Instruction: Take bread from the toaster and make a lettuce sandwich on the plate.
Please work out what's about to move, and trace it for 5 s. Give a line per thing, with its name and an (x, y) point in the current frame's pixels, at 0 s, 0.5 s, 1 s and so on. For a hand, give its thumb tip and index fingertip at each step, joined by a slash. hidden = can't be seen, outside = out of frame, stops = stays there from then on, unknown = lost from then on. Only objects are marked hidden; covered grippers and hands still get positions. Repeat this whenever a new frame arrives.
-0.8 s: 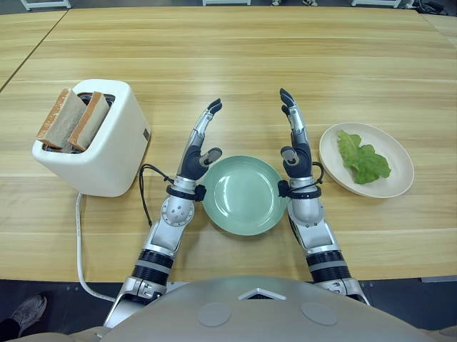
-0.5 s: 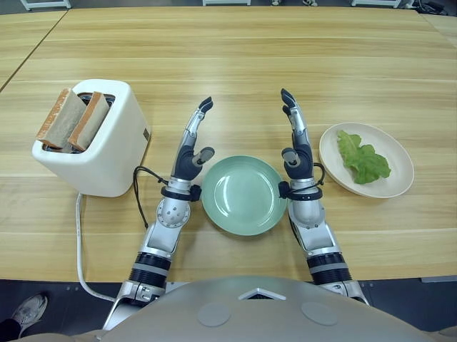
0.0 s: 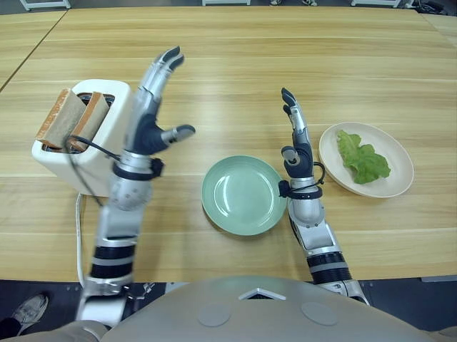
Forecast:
slice of bread: (69, 125) (69, 125) (69, 125) (62, 111) (121, 36) (198, 120) (245, 176) (244, 187) (240, 190) (238, 193) (238, 193)
slice of bread: (94, 128) (94, 128) (94, 128) (88, 130) (98, 127) (103, 126) (107, 126) stops
green lettuce leaf: (363, 158) (363, 158) (363, 158) (363, 158) (364, 158) (364, 158) (365, 157) (334, 158) (274, 168) (248, 179) (234, 182)
beige plate: (366, 160) (366, 160) (366, 160) (366, 160) (368, 160) (368, 160) (375, 159) (385, 158) stops
left robot hand: (193, 130)/(179, 47) (79, 88)/(51, 61) (79, 111)/(54, 94) (67, 108)/(49, 90) (98, 9)/(79, 2) (188, 98)/(180, 90) (243, 145)/(245, 146) (227, 103)/(238, 113) (199, 53)/(218, 54) (192, 47)/(216, 49) (177, 46)/(186, 32)
right robot hand: (284, 150)/(283, 88) (281, 148)/(280, 88) (280, 148)/(279, 88) (281, 148)/(279, 88) (296, 137)/(303, 74) (323, 148)/(338, 109) (343, 151)/(356, 130) (319, 152)/(320, 137) (261, 172)/(257, 158) (235, 189)/(229, 175) (235, 175)/(228, 140)

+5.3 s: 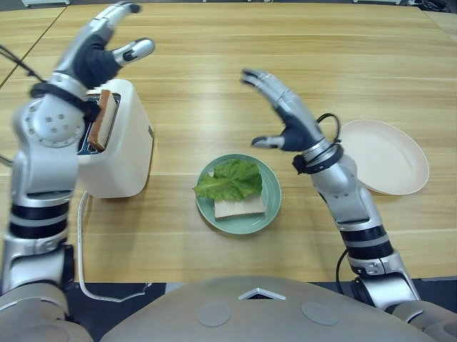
slice of bread: (237, 193) (237, 193) (237, 193) (237, 193) (237, 193) (234, 194) (232, 194) (229, 197) (227, 200) (228, 193) (229, 187)
slice of bread: (107, 126) (101, 125) (96, 124) (103, 63) (218, 152) (223, 165) (228, 179) (230, 189) (227, 191) (229, 184) (230, 177)
green lettuce leaf: (231, 181) (231, 181) (231, 181) (231, 181) (231, 181) (227, 180) (224, 178) (221, 179) (220, 182) (221, 176) (221, 170)
green plate: (239, 194) (239, 194) (239, 194) (239, 194) (239, 194) (236, 195) (234, 195) (232, 198) (230, 200) (231, 194) (231, 187)
left robot hand: (154, 44)/(140, 7) (129, 80)/(117, 52) (104, 116)/(94, 97) (99, 46)/(89, 30) (218, 128)/(224, 118) (227, 142)/(231, 132) (235, 156)/(238, 146) (236, 136)/(243, 129) (225, 94)/(240, 95) (210, 169)/(221, 168) (195, 244)/(202, 240)
right robot hand: (253, 143)/(242, 78) (260, 134)/(255, 71) (268, 125)/(268, 64) (267, 125)/(268, 66) (311, 97)/(322, 38) (289, 149)/(283, 97) (268, 202)/(244, 156) (253, 238)/(219, 197) (249, 249)/(218, 212) (255, 253)/(235, 230) (261, 256)/(252, 249)

